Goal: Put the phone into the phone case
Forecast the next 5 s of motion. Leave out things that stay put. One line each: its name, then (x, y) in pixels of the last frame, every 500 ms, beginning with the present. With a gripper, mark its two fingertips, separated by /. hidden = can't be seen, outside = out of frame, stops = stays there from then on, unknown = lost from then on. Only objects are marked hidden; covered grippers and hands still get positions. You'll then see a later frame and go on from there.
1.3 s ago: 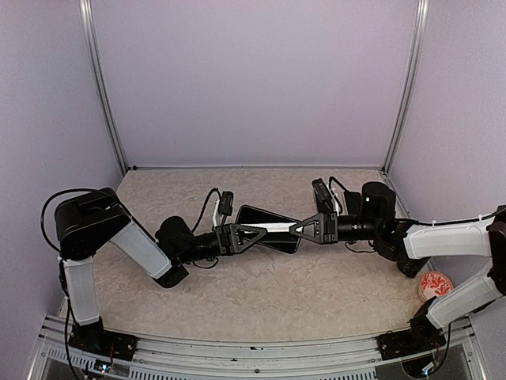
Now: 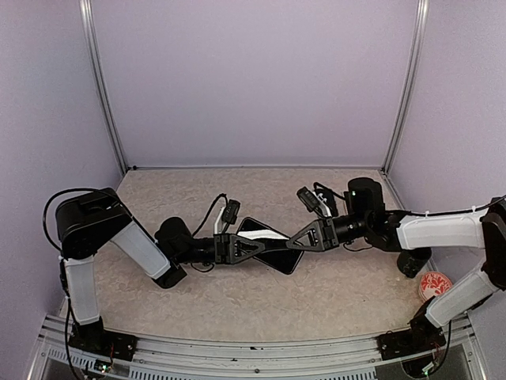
black phone in case: (270, 245) (273, 256) (276, 261) (279, 265) (280, 269) (281, 267) (286, 251) (297, 232) (299, 219) (291, 207) (286, 207)
robot's left gripper: (265, 247)/(264, 247) (269, 258)/(269, 258) (271, 263)/(270, 264) (274, 266)/(274, 267) (275, 267)/(274, 268) (272, 260)/(272, 263) (268, 256)/(268, 258) (266, 252)/(266, 254) stops
robot's right gripper: (287, 245)/(286, 246) (286, 251)/(285, 252) (284, 256)/(283, 256) (281, 263)/(280, 263) (281, 266)/(281, 266) (280, 266)/(280, 266) (289, 245)/(290, 245) (303, 222)/(305, 222) (303, 213)/(305, 214) (293, 200)/(294, 202) (287, 203)/(289, 205)

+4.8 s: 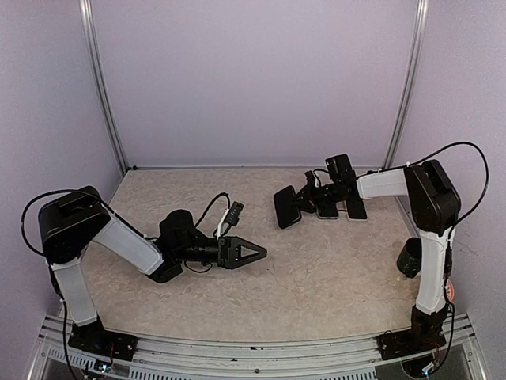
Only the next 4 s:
robot's left gripper: (264, 251)/(265, 254) (264, 252)/(266, 254) (263, 251)/(266, 254) (264, 253)/(268, 255) (265, 254)/(269, 256) (264, 254)/(270, 257) (243, 227)/(256, 228) (197, 192)/(219, 189) (153, 191)/(176, 182)
robot's right gripper: (290, 203)/(292, 205) (284, 202)/(286, 203) (285, 201)/(286, 203) (286, 202)/(290, 206) (289, 201)/(295, 207) (291, 195)/(306, 204) (296, 166)/(316, 177) (319, 162)/(341, 166) (360, 184)/(383, 185)

